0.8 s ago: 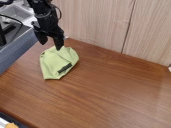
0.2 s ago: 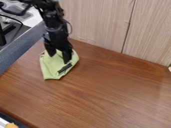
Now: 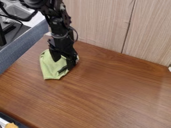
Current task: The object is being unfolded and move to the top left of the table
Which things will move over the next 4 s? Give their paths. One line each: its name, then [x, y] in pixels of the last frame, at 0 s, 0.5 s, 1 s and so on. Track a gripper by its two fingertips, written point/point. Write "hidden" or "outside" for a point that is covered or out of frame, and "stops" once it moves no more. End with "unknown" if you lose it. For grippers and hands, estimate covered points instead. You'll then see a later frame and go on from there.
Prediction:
green cloth: [57, 62] [57, 62] [57, 62] [58, 63] [59, 63] [56, 59] [53, 57] [53, 58] [53, 59]
black-handled utensil: [65, 68] [64, 69] [65, 70] [67, 70] [66, 63] [64, 56] [63, 56] stops
black robot gripper: [56, 61]/[70, 70] [59, 67]/[71, 76] [61, 71]/[68, 75] [64, 73]/[67, 74] [65, 65]/[67, 66] [52, 45]/[55, 46] [36, 37]/[38, 38] [33, 43]/[36, 44] [32, 47]/[35, 47]

